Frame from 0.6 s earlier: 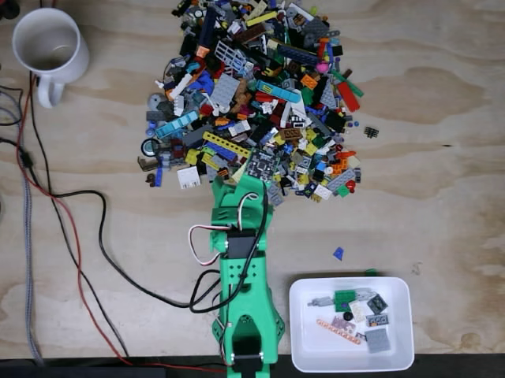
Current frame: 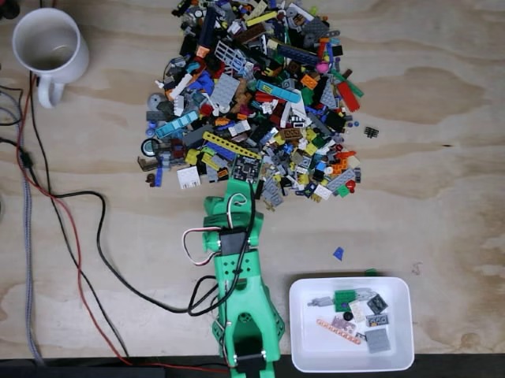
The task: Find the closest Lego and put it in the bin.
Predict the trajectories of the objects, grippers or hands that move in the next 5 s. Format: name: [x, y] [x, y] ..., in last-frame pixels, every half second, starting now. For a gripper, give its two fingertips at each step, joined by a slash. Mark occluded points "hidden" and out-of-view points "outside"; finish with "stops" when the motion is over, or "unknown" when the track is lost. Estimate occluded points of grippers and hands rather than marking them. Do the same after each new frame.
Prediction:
white square Lego plate: [189, 177] hidden hidden hidden hidden hidden hidden hidden hidden hidden [362, 310]
gripper: [237, 209]/[228, 229] [196, 215]/[192, 236] [200, 192]/[197, 212] [199, 188]/[197, 208] [201, 183]/[200, 201] [193, 178]/[192, 187] [194, 175]/[194, 177] [268, 168]/[267, 169] [376, 305]/[375, 305] [357, 314]/[333, 314] [335, 238]/[334, 238]

